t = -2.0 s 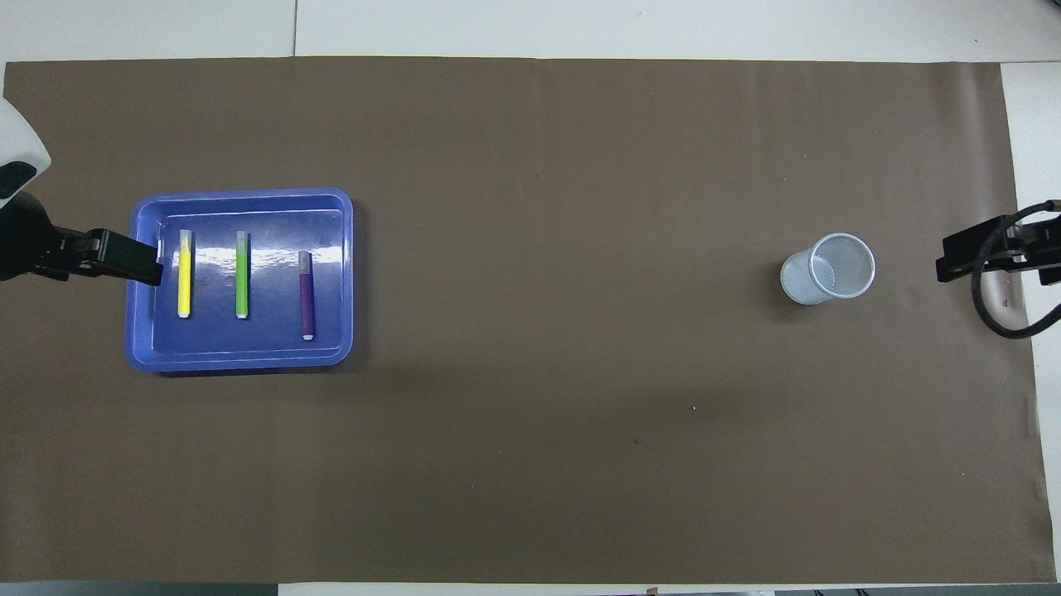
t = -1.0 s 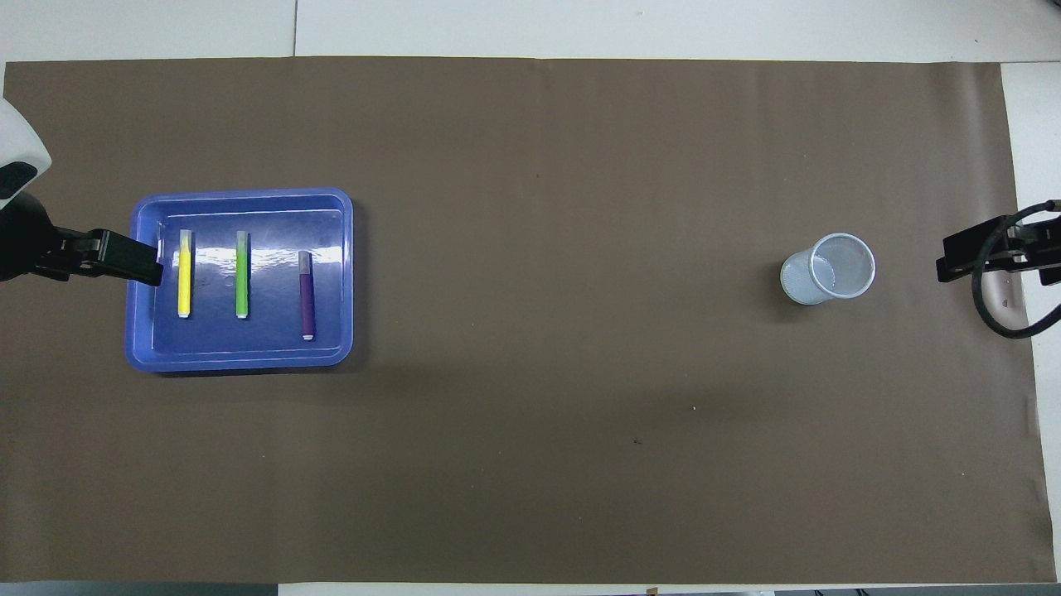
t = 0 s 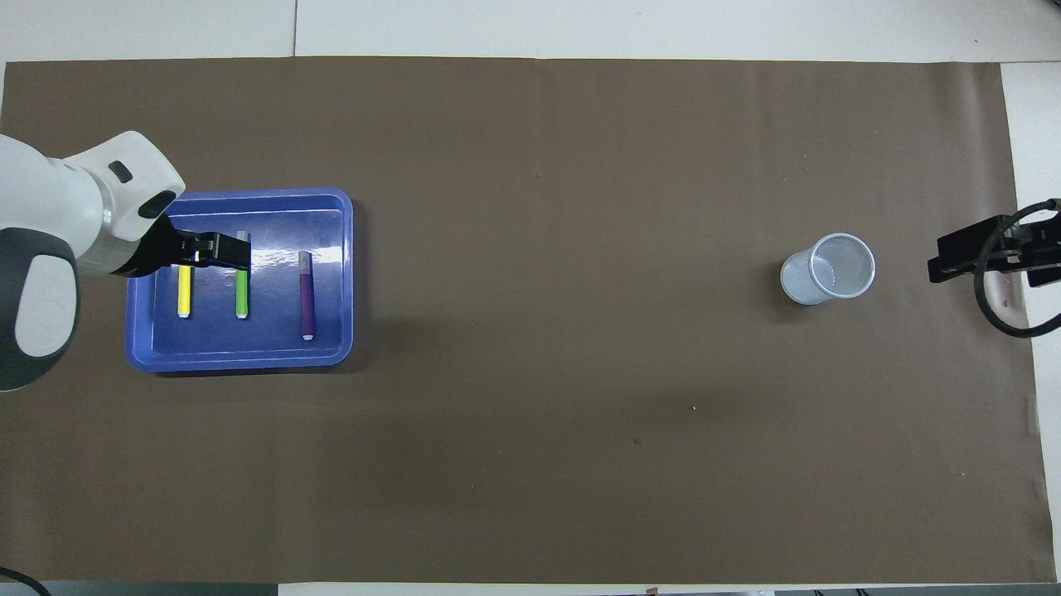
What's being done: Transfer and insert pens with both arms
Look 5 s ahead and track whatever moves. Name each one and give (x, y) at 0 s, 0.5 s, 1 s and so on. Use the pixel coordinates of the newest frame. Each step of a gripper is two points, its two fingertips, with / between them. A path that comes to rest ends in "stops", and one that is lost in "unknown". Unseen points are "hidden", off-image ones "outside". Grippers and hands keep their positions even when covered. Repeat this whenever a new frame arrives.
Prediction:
purple pen: (307, 295) (307, 295) (307, 295) (307, 295) (303, 292) (296, 271) (322, 249) (489, 228) (592, 258) (619, 268) (630, 271)
robot's left gripper: (286, 250)/(220, 249) (302, 253)/(255, 253) (310, 272)/(269, 271) (314, 276)/(293, 276) (310, 275)/(299, 276) (295, 249)/(285, 250) (362, 211)/(353, 219) (482, 208)/(477, 220) (563, 237)/(560, 250) (599, 255)/(596, 268) (605, 251)/(602, 265)
robot's right gripper: (1025, 279)/(936, 271) (1013, 281)/(933, 267) (983, 306)/(905, 296) (966, 313)/(892, 302) (963, 314)/(889, 304) (950, 309)/(879, 298) (877, 314)/(827, 295) (760, 311)/(731, 279) (689, 310)/(669, 264) (672, 295)/(660, 266) (667, 294)/(657, 270)

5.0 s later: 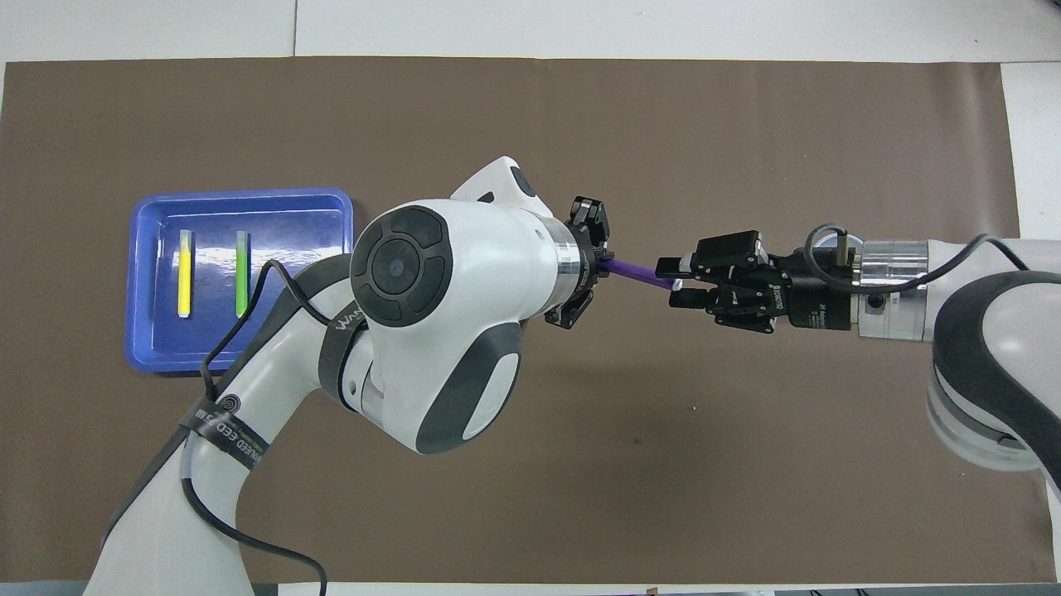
purple pen: (630, 272) (633, 267) (635, 267) (665, 269) (837, 248) (865, 257) (852, 271) (844, 277) stops
robot's left gripper: (605, 251)/(602, 265) (606, 250)/(603, 264) (606, 241)/(591, 276) (530, 216)/(477, 263) (418, 217)/(357, 235) (340, 234)/(281, 240) (292, 250)/(235, 251) (271, 253)/(215, 256) (272, 261)/(221, 265) (243, 261)/(234, 261) (253, 255)/(243, 257)
robot's right gripper: (668, 295)/(657, 269) (663, 287)/(659, 277) (665, 286)/(661, 277) (758, 284)/(748, 281) (912, 245)/(900, 253) (901, 256)/(890, 265) (879, 271)/(869, 280) (871, 277)/(862, 286) (897, 259)/(859, 293) (863, 250)/(812, 282) (796, 267)/(746, 261)

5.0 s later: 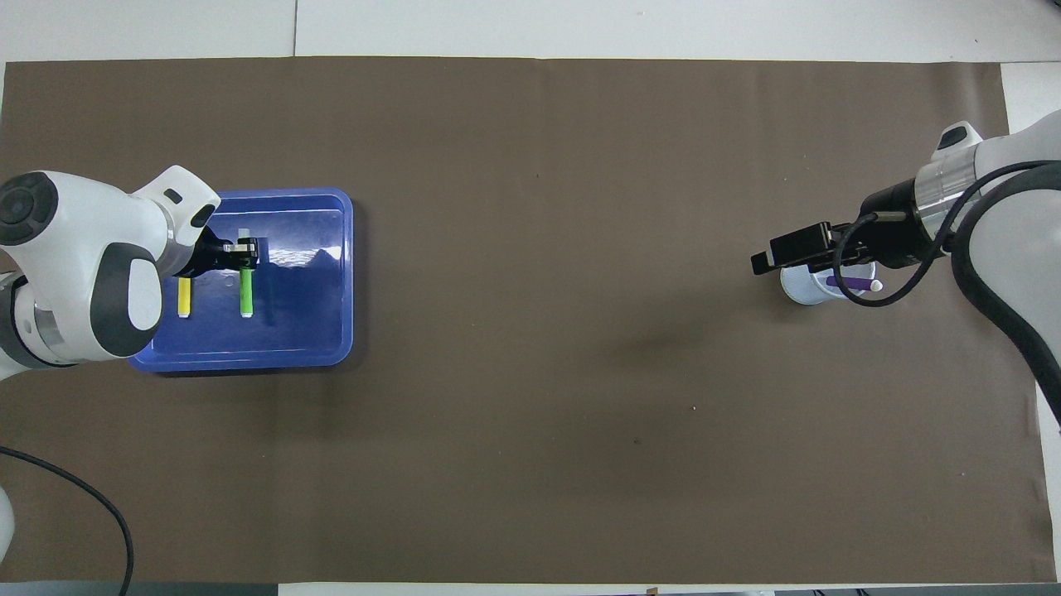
green pen: (245, 273) (320, 268) (395, 263) (517, 261) (584, 258) (592, 247) (593, 248) (594, 249) (595, 250) (598, 255) (752, 254)
robot's left gripper: (251, 257)/(241, 259) (308, 235)/(297, 240) (434, 239)/(426, 248) (531, 241)/(526, 252) (572, 240)/(568, 252) (570, 231)/(569, 244) (571, 231)/(570, 244) (579, 238)/(577, 250) (578, 235)/(576, 248) (537, 216)/(509, 273) (436, 205)/(391, 248)
robot's right gripper: (801, 266)/(750, 263) (760, 271)/(714, 251) (686, 272)/(657, 232) (642, 284)/(617, 241) (629, 288)/(608, 249) (624, 287)/(606, 255) (626, 275)/(610, 245) (623, 266)/(614, 248) (621, 262)/(616, 252) (640, 271)/(634, 262) (830, 249)/(817, 251)

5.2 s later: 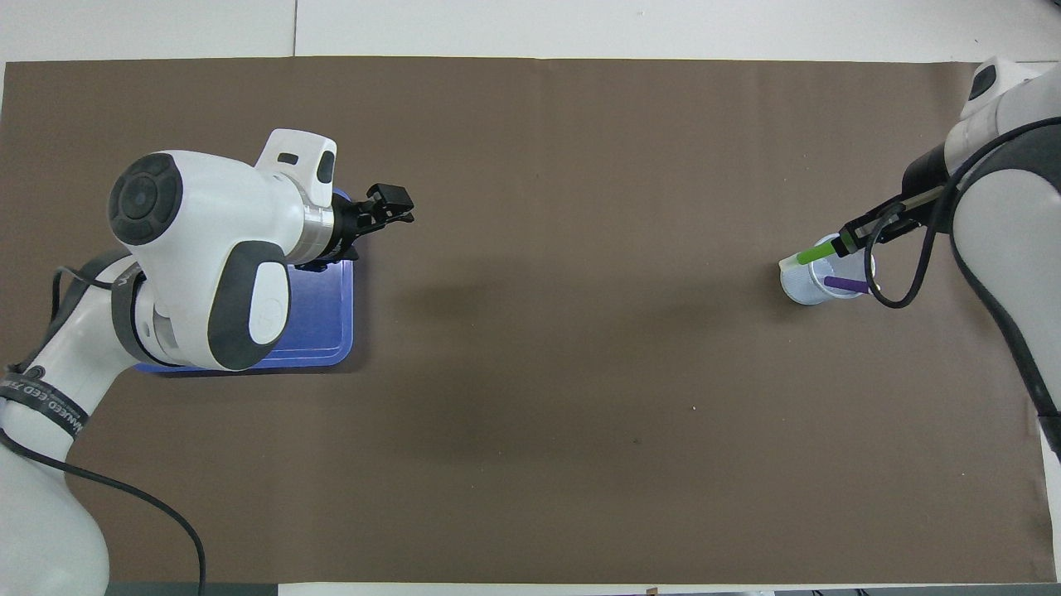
green pen: (817, 252) (850, 246) (847, 268) (841, 271) (834, 263) hidden hidden hidden (837, 258) stops
yellow pen: hidden hidden (184, 275) (185, 275) (187, 275) (200, 272) (291, 241) (411, 231) (515, 237) (557, 248) (600, 268)
robot's left gripper: (396, 215)/(346, 248) (288, 233)/(233, 248) (240, 248)/(183, 254) (208, 263)/(151, 263) (203, 272)/(177, 271) (212, 266)/(202, 267) (289, 240)/(279, 243) (424, 215)/(416, 224) (525, 222)/(520, 234) (571, 245)/(568, 258) (581, 250)/(577, 262)
robot's right gripper: (857, 239)/(845, 245) (882, 238)/(872, 247) (883, 260)/(874, 269) (907, 240)/(864, 280) (825, 244)/(773, 259) (719, 271)/(670, 251) (670, 279)/(629, 244) (649, 282)/(614, 241) (624, 289)/(597, 245) (616, 283)/(596, 249) (613, 281)/(598, 256)

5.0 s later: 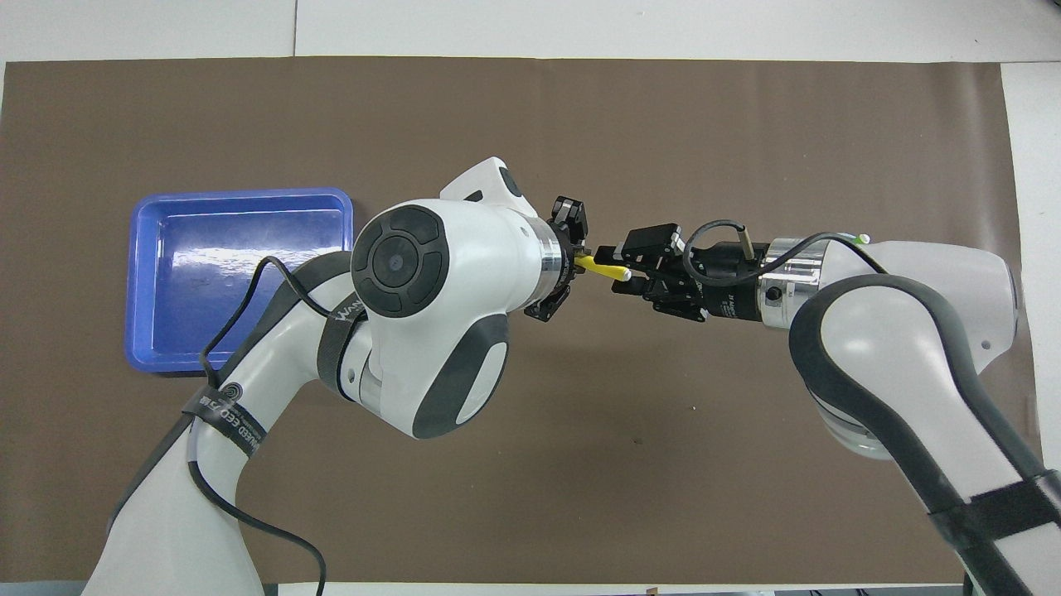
yellow pen: (600, 268) (600, 265) (602, 266) (600, 267) (739, 266) (850, 243) (880, 254) (885, 264) (872, 272) (851, 271) (847, 258)
robot's left gripper: (581, 250)/(577, 262) (581, 249)/(577, 261) (582, 249)/(579, 262) (579, 230)/(550, 284) (494, 226)/(439, 269) (364, 229)/(300, 251) (230, 235)/(159, 246) (172, 241)/(90, 248) (129, 251)/(45, 256) stops
robot's right gripper: (613, 281)/(598, 256) (610, 279)/(604, 268) (611, 279)/(606, 269) (621, 281)/(615, 272) (798, 275)/(786, 276) (882, 238)/(870, 248) (916, 244)/(906, 256) (914, 264)/(906, 276) (917, 263)/(908, 277) (931, 233)/(890, 294) (1006, 235)/(923, 276)

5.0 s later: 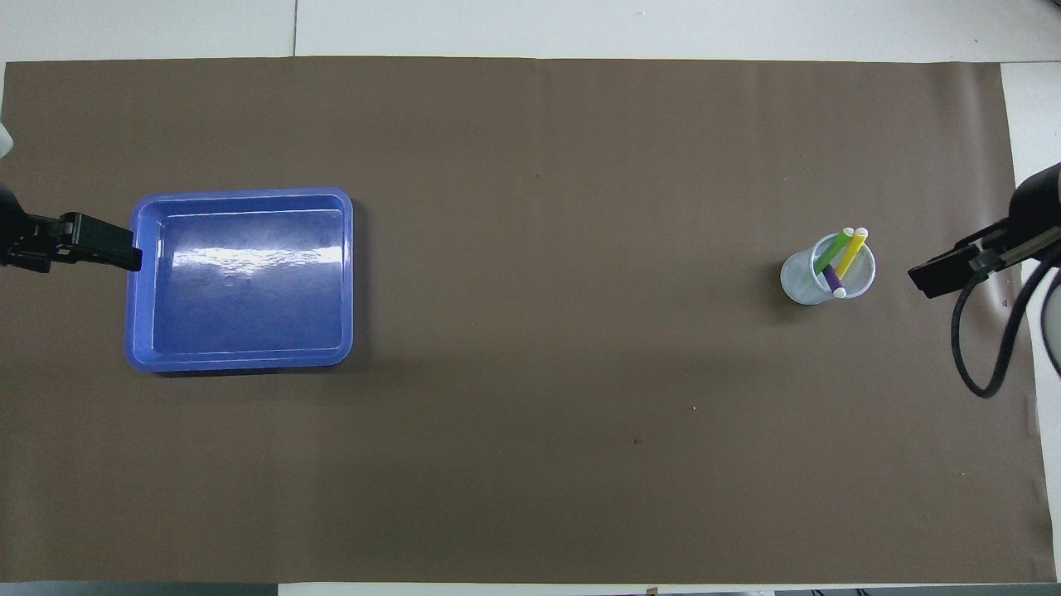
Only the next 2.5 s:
robot's right gripper: (1000, 232)/(920, 277) (1050, 255)/(955, 271) (1058, 270)/(962, 279) stops

